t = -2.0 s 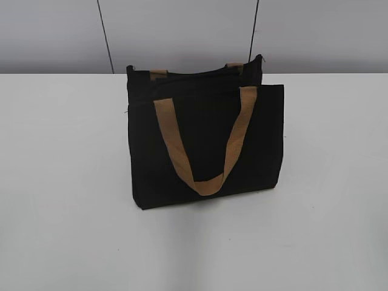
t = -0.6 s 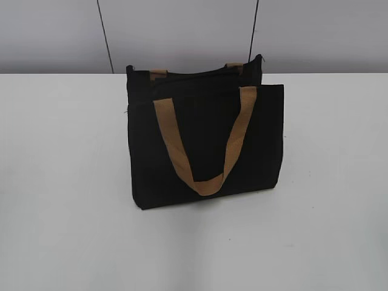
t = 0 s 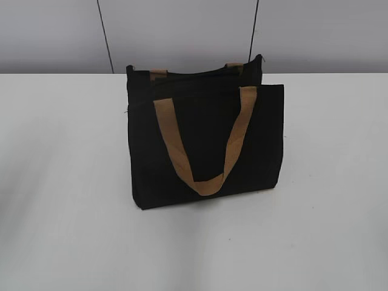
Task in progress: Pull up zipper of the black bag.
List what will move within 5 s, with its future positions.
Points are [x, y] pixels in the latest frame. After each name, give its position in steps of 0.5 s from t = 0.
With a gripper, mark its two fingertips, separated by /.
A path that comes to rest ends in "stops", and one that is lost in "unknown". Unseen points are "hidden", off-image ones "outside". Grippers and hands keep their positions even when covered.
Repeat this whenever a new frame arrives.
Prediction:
metal zipper pull with ring: hidden hidden hidden hidden hidden hidden hidden hidden [118, 97] [141, 97] [144, 92]
robot's left gripper: outside [10, 65]/[25, 66] [69, 111]/[82, 113] [111, 146]/[125, 154] [130, 155]/[144, 165] [135, 148]/[146, 157] [141, 150]/[150, 156] [143, 150]/[143, 150] [124, 118]/[124, 118] [109, 71]/[110, 71] [116, 63]/[116, 63]

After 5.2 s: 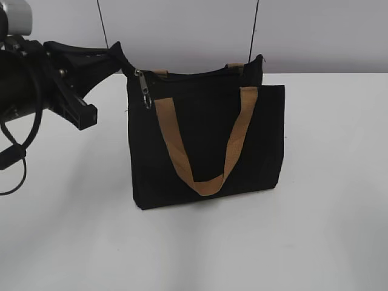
metal zipper pull with ring: [144, 90] [144, 90] [144, 90] [144, 90] [144, 90] [144, 88] [144, 86] [144, 85] [149, 90] [154, 94] [192, 91]
robot's left gripper: [114, 59]/[114, 59] [114, 59]/[114, 59] [114, 59]/[114, 59] [114, 59]/[114, 59] [114, 59]/[114, 59] [114, 59]/[114, 59] [114, 59]/[114, 59] [110, 73]/[110, 73] [86, 119]/[86, 119] [81, 126]/[81, 126] [81, 127]/[81, 127]
robot's right gripper: outside [353, 171]/[367, 147] [230, 126]/[239, 105] [151, 122]/[162, 103] [139, 117]/[151, 100] [138, 114]/[151, 100] [141, 106]/[149, 99] [147, 103]/[147, 103] [152, 105]/[152, 105] [164, 103]/[164, 103] [211, 84]/[211, 84]

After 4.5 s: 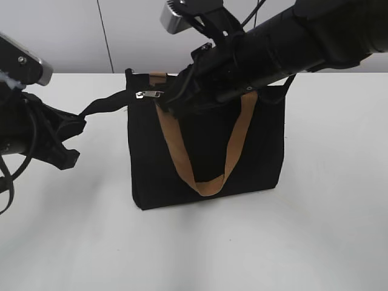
metal zipper pull with ring: [153, 95] [191, 91] [229, 87] [259, 84] stops
robot's left gripper: [81, 126]/[81, 126] [81, 127]/[81, 127] [81, 128]/[81, 128] [81, 128]/[81, 128] [76, 127]/[82, 131] [45, 151]/[71, 155] outside/[19, 166] outside outside outside outside
robot's right gripper: [162, 103]/[162, 103] [208, 84]/[208, 84] [265, 87]/[265, 87] [275, 93]/[275, 93] [275, 89]/[283, 87] [273, 95]/[288, 88] [299, 85]/[315, 75] [387, 67]/outside outside outside outside

